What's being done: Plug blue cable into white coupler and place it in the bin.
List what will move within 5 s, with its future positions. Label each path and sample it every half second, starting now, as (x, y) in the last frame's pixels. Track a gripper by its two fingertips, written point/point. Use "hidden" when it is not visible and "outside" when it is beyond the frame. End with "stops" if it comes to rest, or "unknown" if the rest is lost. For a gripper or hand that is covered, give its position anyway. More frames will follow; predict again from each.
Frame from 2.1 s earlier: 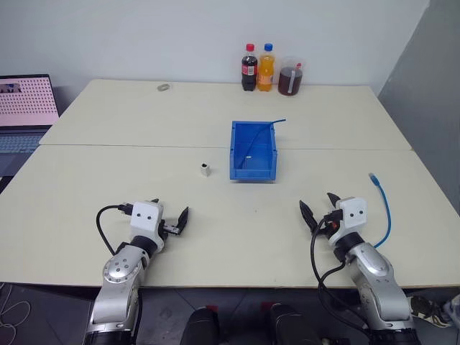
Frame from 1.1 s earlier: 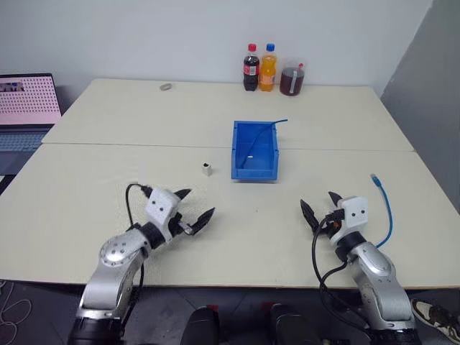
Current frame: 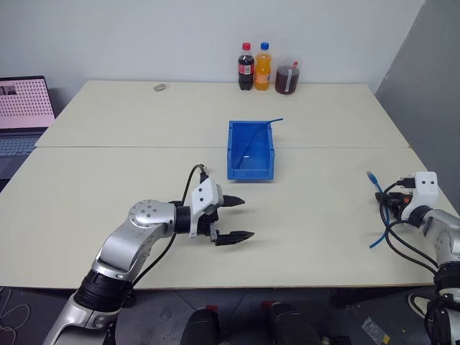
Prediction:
blue network cable: (385, 207) (382, 207) (282, 216) (272, 219) (270, 220) (271, 220) (271, 219) (284, 209) (306, 190) (314, 184) (320, 185)
left gripper: (245, 202)/(254, 234) (234, 202)/(244, 231) (187, 215)/(198, 241) (195, 210)/(206, 236) (210, 203)/(219, 230) (221, 208)/(225, 227) (226, 215)/(227, 224) (233, 211)/(234, 217) (246, 202)/(247, 207) (249, 200)/(250, 204) (250, 201)/(250, 205)
right gripper: (375, 196)/(378, 192) (364, 192)/(367, 188) (253, 212)/(255, 208) (248, 225)/(250, 209) (252, 237)/(256, 208) (252, 238)/(261, 209) (254, 234)/(266, 206) (255, 234)/(268, 207) (249, 225)/(264, 203) (247, 208)/(257, 191) (247, 203)/(249, 191)

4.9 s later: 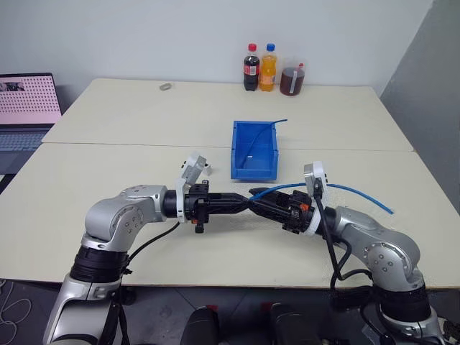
blue network cable: (320, 185) (321, 184) (315, 186) (316, 183) (316, 183) (314, 184) (316, 185) (322, 189) (316, 192) (285, 187) (279, 185)
white coupler: (207, 169) (207, 169) (206, 170) (207, 169) (208, 168) (209, 169) (209, 170) (209, 188) (224, 218) stops
left gripper: (249, 201)/(250, 205) (251, 203)/(252, 208) (244, 199)/(248, 213) (209, 190)/(224, 211) (191, 171)/(211, 185) (207, 164)/(224, 176) (212, 167)/(221, 175) (217, 187)/(222, 194) (235, 220)/(235, 229) stops
right gripper: (247, 204)/(249, 190) (249, 201)/(250, 196) (244, 202)/(246, 197) (249, 192)/(251, 188) (249, 191)/(251, 186) (249, 191)/(251, 187) (250, 193)/(253, 188) (254, 200)/(256, 195) (251, 214)/(253, 208) (231, 214)/(232, 209) (228, 213)/(229, 208)

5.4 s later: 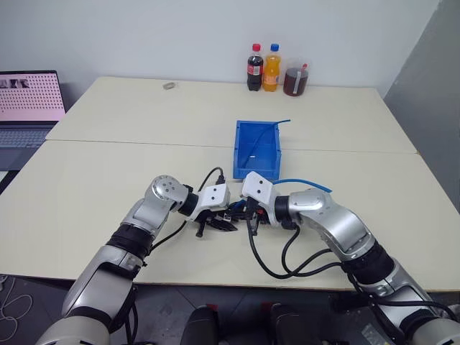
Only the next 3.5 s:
blue network cable: (275, 183) (271, 182) (269, 183) (274, 182) (294, 164) (300, 132) (286, 123) (275, 126)
white coupler: (227, 217) (227, 218) (227, 219) (228, 216) (235, 196) (249, 164) (252, 155) (249, 159)
left gripper: (237, 220)/(238, 229) (237, 221)/(238, 230) (237, 222)/(237, 231) (234, 220)/(235, 231) (216, 210)/(220, 231) (210, 192)/(217, 218) (208, 183)/(217, 208) (203, 182)/(213, 206)
right gripper: (225, 213)/(227, 208) (223, 214)/(225, 209) (222, 216)/(224, 211) (225, 213)/(227, 208) (236, 190)/(238, 185) (250, 154)/(253, 150) (281, 160)/(288, 147) (300, 189)/(310, 167)

